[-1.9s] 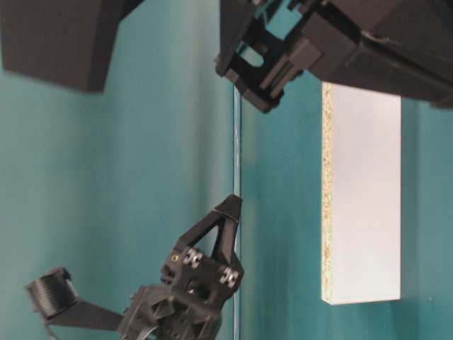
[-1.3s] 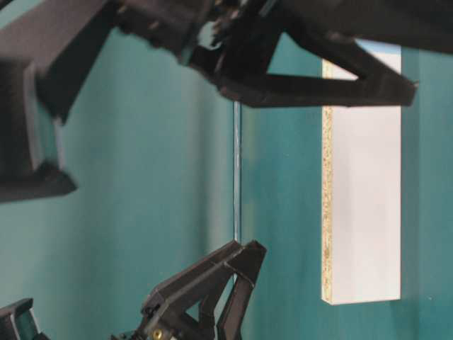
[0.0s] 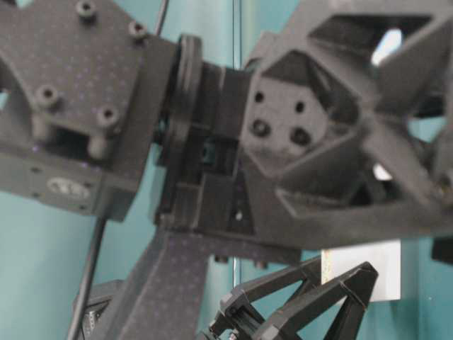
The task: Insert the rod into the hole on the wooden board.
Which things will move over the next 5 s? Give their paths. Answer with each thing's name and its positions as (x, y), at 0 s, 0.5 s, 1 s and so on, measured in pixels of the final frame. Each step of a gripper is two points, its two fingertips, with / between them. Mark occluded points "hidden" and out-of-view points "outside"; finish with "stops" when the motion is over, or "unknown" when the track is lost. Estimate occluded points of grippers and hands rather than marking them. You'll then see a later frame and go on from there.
left gripper: (372, 266)/(331, 258) (376, 269)/(335, 259) (380, 271)/(339, 261) (383, 273)/(341, 263) (383, 275)/(342, 264) (384, 276)/(343, 265) (384, 276)/(343, 265) (387, 277)/(345, 266) (389, 279)/(347, 267) (393, 282)/(349, 270) (398, 286)/(351, 273)
right gripper: (452, 227)/(452, 212) (452, 235)/(452, 222) (452, 243)/(452, 232) (452, 250)/(452, 240) (452, 256)/(452, 245) (452, 256)/(452, 248) (452, 255)/(452, 249) (452, 255)/(452, 250) (452, 256)/(452, 252) (452, 258)/(452, 252) (450, 259)/(450, 250)

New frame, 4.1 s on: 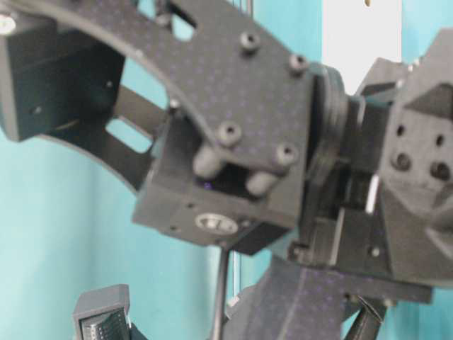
small wooden dowel rod: hidden hidden hidden (250, 120) (182, 124) (114, 127) (112, 92) (152, 33) (183, 35) (233, 43) (278, 44)
left gripper: (389, 279)/(347, 268) (394, 283)/(349, 270) (400, 286)/(352, 273) (411, 292)/(357, 276) (409, 276)/(356, 267) (408, 260)/(356, 257) (402, 253)/(361, 253) (392, 250)/(371, 253) stops
right gripper: (452, 256)/(452, 252) (452, 259)/(452, 252) (419, 241)/(419, 231) (243, 140)/(243, 125) (172, 137)/(174, 125) (101, 134)/(105, 125) (100, 97)/(104, 90) (141, 41)/(145, 34) (173, 43)/(176, 36) (224, 51)/(227, 44) (268, 52)/(272, 44)

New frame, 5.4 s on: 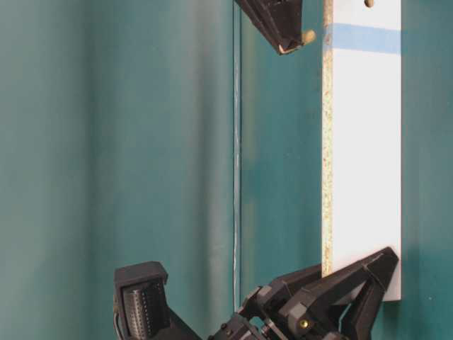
small wooden dowel rod: (298, 42) (303, 45) (318, 47) (312, 55) (313, 51) (315, 47) (313, 39) (315, 35) (319, 40) (326, 40) (327, 41)
right gripper: (290, 51)/(292, 43) (294, 53)/(297, 45) (312, 55)/(311, 47) (304, 63)/(305, 55) (307, 59)/(308, 52) (310, 56)/(310, 48) (307, 40)/(303, 41) (312, 29)/(305, 33) (317, 38)/(309, 42) (325, 42)/(316, 45) (325, 42)/(316, 45)

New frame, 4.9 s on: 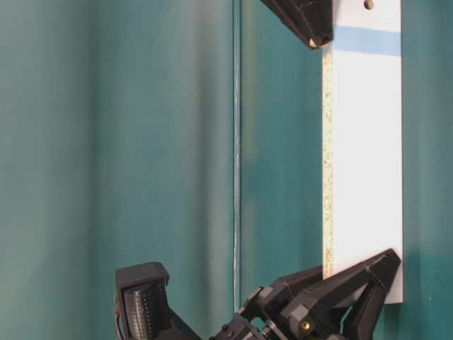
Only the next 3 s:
left gripper: (396, 253)/(375, 255) (397, 251)/(376, 254) (397, 252)/(376, 254) (401, 254)/(372, 255) (417, 261)/(356, 261) (374, 265)/(323, 259) (338, 279)/(302, 267)
right gripper: (324, 43)/(316, 47) (328, 36)/(318, 40) (372, 4)/(324, 17) (331, 10)/(300, 30) (312, 12)/(283, 30) (288, 5)/(265, 23) outside

